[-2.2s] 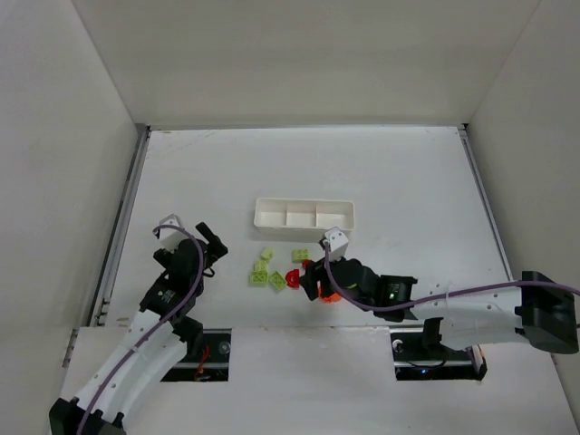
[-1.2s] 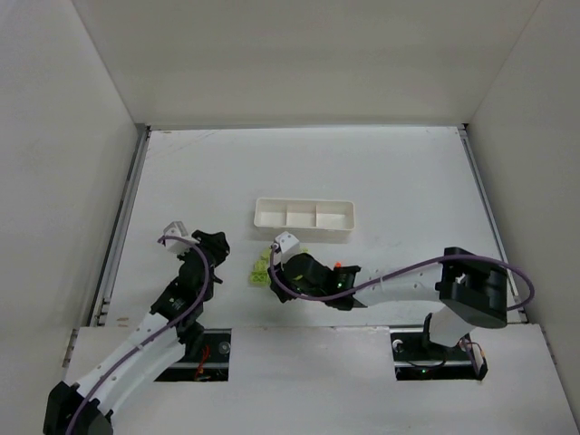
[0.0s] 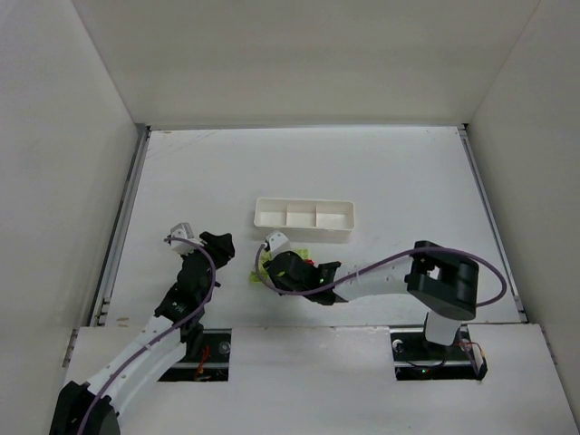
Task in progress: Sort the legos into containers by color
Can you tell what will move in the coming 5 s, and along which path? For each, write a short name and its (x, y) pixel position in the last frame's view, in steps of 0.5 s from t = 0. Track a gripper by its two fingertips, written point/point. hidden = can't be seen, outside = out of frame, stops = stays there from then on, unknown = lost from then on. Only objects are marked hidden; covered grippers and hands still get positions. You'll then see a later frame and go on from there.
lime green square brick: (258, 278) (258, 278) (258, 278) hidden hidden hidden hidden hidden (336, 224) hidden hidden
robot's left gripper: (216, 241)/(228, 234) (224, 246)/(236, 241) (240, 263)/(258, 260) (240, 276)/(262, 275) (249, 275)/(270, 275) (261, 265)/(277, 265) (311, 223)/(327, 224) (331, 209)/(348, 211) (316, 204)/(335, 205) (293, 254)/(305, 256) (279, 270)/(296, 274)
robot's right gripper: (273, 278)/(281, 272) (313, 212)/(322, 210) (330, 212)/(340, 212) (327, 209)/(347, 210) (322, 217)/(344, 215) (330, 215)/(347, 215) (375, 206)/(381, 209) (373, 204)/(384, 210) (371, 210)/(378, 213) (325, 231)/(330, 231) (313, 261)/(322, 259)

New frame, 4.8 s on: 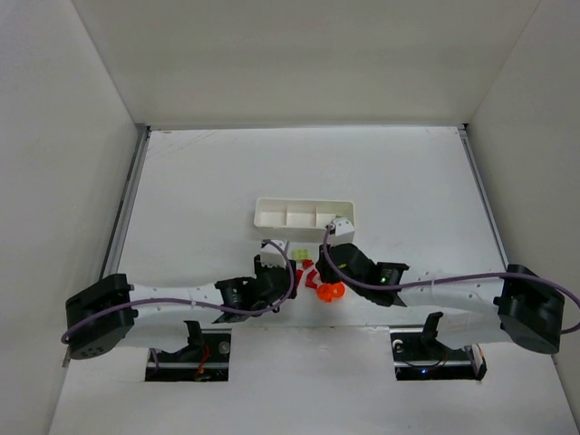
red half-round piece: (295, 278) hidden hidden (296, 256) (292, 252) (289, 246) (284, 228) hidden (279, 219) stops
orange round piece: (335, 289) (335, 289) (335, 289) (335, 289) (335, 289) hidden (328, 282) (329, 281) (331, 280) (332, 275) (330, 245)
robot's left gripper: (279, 274)/(296, 277) (282, 276)/(299, 279) (289, 272)/(303, 274) (293, 267)/(300, 268) (288, 256)/(296, 257) (286, 251)/(293, 252) (278, 228)/(285, 227) (268, 217)/(275, 216) (269, 206)/(284, 203) (259, 210)/(276, 208) (249, 244)/(264, 242)
robot's right gripper: (317, 264)/(323, 262) (320, 274)/(336, 269) (320, 277)/(334, 273) (327, 284)/(348, 280) (325, 286)/(346, 283) (325, 284)/(336, 283) (330, 272)/(338, 272) (330, 273)/(344, 272) (335, 276)/(342, 275) (339, 275)/(340, 275) (333, 241)/(334, 241)

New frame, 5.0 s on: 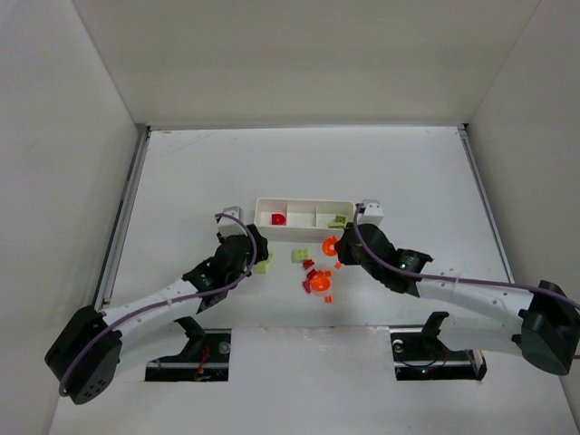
lime green brick: (261, 266) (261, 266) hidden hidden hidden hidden hidden hidden hidden (333, 221) hidden
orange round piece: (331, 247) (311, 222) (304, 220) (302, 219) (302, 219) (302, 219) (302, 219) hidden hidden (302, 219) (302, 219)
orange round piece: (320, 284) (321, 286) (321, 286) (321, 286) (321, 287) (320, 288) (319, 289) (323, 286) (326, 280) (323, 247) (306, 216)
robot's left gripper: (249, 241)/(265, 239) (248, 255)/(263, 253) (249, 266)/(264, 266) (251, 266)/(266, 266) (255, 260)/(268, 260) (257, 256)/(268, 255) (291, 225)/(302, 226) (332, 208)/(343, 209) (327, 214)/(345, 216) (287, 207)/(306, 206) (271, 246)/(291, 247)
robot's right gripper: (336, 245)/(336, 245) (315, 220)/(316, 220) (306, 213)/(316, 213) (310, 240)/(323, 237) (313, 278)/(330, 273) (322, 286)/(331, 285) (325, 287)/(325, 287) (330, 286)/(330, 286) (334, 279)/(335, 279) (329, 244)/(329, 244) (311, 216)/(312, 216)

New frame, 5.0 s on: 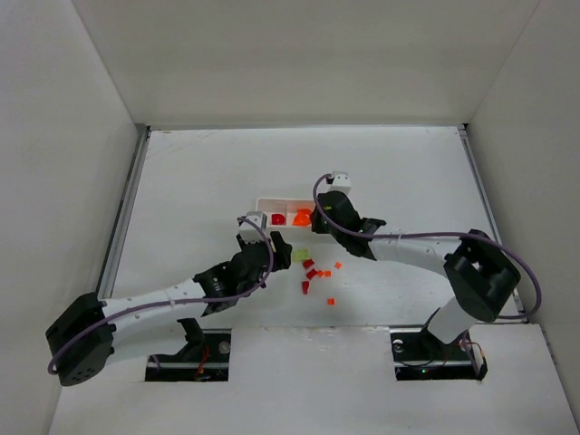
small red brick: (312, 274) (312, 274) hidden hidden hidden hidden hidden hidden (281, 217) stops
robot's left gripper: (271, 245)/(290, 245) (282, 260)/(299, 262) (304, 272)/(319, 276) (310, 271)/(316, 273) (289, 230)/(294, 230) (274, 205)/(281, 204) (272, 209)/(285, 209) (272, 221)/(286, 222) (285, 264)/(300, 267) (293, 279)/(309, 284) (296, 283)/(312, 287)
robot's right gripper: (312, 216)/(312, 216) (311, 217)/(320, 216) (329, 239)/(337, 239) (333, 241)/(343, 241) (321, 267)/(325, 266) (317, 268)/(325, 266) (317, 273)/(324, 271) (317, 271)/(320, 270) (311, 227)/(315, 227) (305, 215)/(308, 215) (304, 212)/(316, 211)

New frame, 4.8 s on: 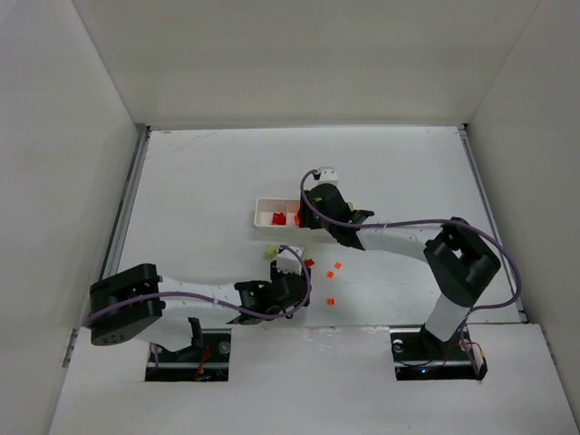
robot's left gripper: (294, 282)/(310, 286) (304, 283)/(311, 284) (285, 241)/(291, 241) (270, 212)/(277, 211) (261, 208)/(276, 206) (246, 205)/(262, 201) (235, 248)/(249, 243) (250, 260)/(266, 257) (302, 278)/(319, 282) (324, 289)/(339, 295) (328, 298)/(339, 302)
robot's right gripper: (299, 215)/(312, 213) (313, 215)/(323, 214) (322, 240)/(329, 239) (305, 263)/(314, 261) (272, 267)/(288, 261) (261, 262)/(281, 255) (264, 252)/(274, 250) (283, 226)/(293, 225) (327, 205)/(337, 206) (325, 211)/(343, 212) (328, 206)/(346, 208)

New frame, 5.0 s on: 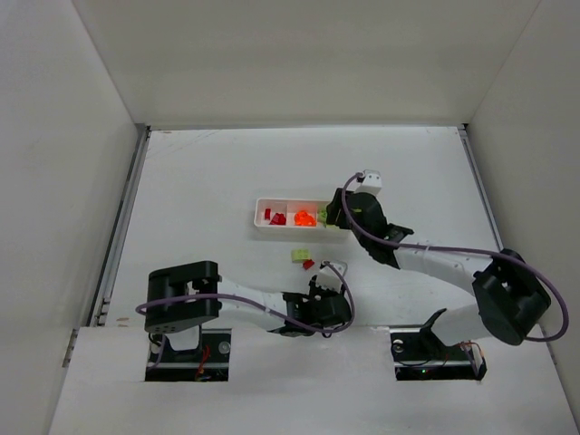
small red wedge piece: (308, 264) hidden (308, 264) (308, 264) (308, 264) hidden hidden hidden hidden (271, 218) (271, 218)
robot's left gripper: (328, 298)/(339, 302) (330, 293)/(335, 295) (289, 221)/(295, 221) (268, 210)/(275, 209) (264, 205)/(278, 203) (239, 220)/(254, 216) (209, 235)/(224, 226) (217, 235)/(232, 227) (228, 235)/(242, 229) (269, 254)/(288, 256) (283, 252)/(306, 255)
robot's right gripper: (328, 206)/(346, 208) (344, 200)/(360, 202) (350, 226)/(361, 228) (338, 256)/(344, 256) (315, 270)/(332, 266) (300, 267)/(317, 261) (302, 262)/(311, 259) (277, 209)/(286, 207) (271, 213)/(284, 210) (317, 221)/(330, 220) (328, 220)/(348, 221)

